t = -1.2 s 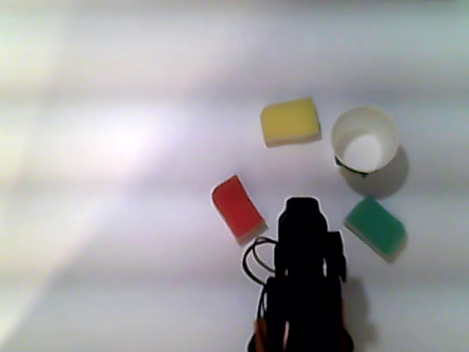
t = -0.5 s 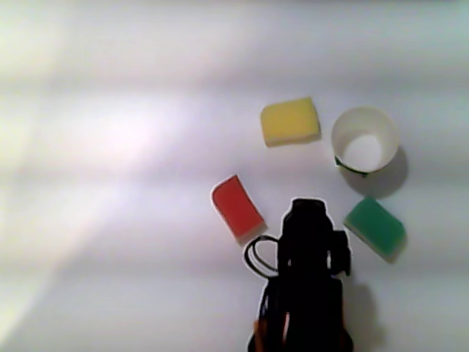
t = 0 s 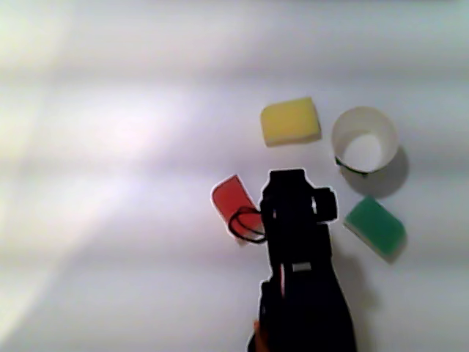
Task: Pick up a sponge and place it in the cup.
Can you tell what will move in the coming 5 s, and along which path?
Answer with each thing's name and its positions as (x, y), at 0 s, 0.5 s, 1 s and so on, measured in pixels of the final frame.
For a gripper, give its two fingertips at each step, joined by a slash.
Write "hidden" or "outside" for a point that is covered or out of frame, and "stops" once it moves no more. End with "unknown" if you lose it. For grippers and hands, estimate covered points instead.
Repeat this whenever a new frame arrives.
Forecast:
red sponge: (238, 209) (238, 209) (238, 209) (238, 209) (238, 209) (238, 209) (238, 212) (239, 215) (243, 205) (265, 147) (322, 105)
black robot gripper: (289, 224)/(295, 223) (250, 200)/(260, 197) (219, 196)/(241, 189) (215, 203)/(242, 191) (218, 211)/(247, 194) (220, 219)/(253, 198) (225, 219)/(251, 203) (230, 220)/(249, 208) (238, 208)/(251, 201) (259, 149)/(272, 142) (314, 104)/(328, 100)

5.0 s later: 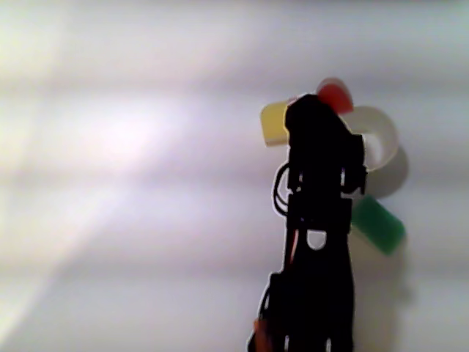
red sponge: (322, 105) (356, 115) (365, 124) (364, 134) (362, 140) stops
black robot gripper: (314, 104)/(328, 100) (347, 110)/(360, 109) (345, 112)/(362, 109) (337, 99)/(348, 98) (315, 89)/(321, 89) (289, 93)/(294, 93) (287, 108)/(292, 108) (293, 149)/(298, 149) (299, 189)/(304, 189) (305, 230)/(311, 230) (304, 230)/(310, 230)

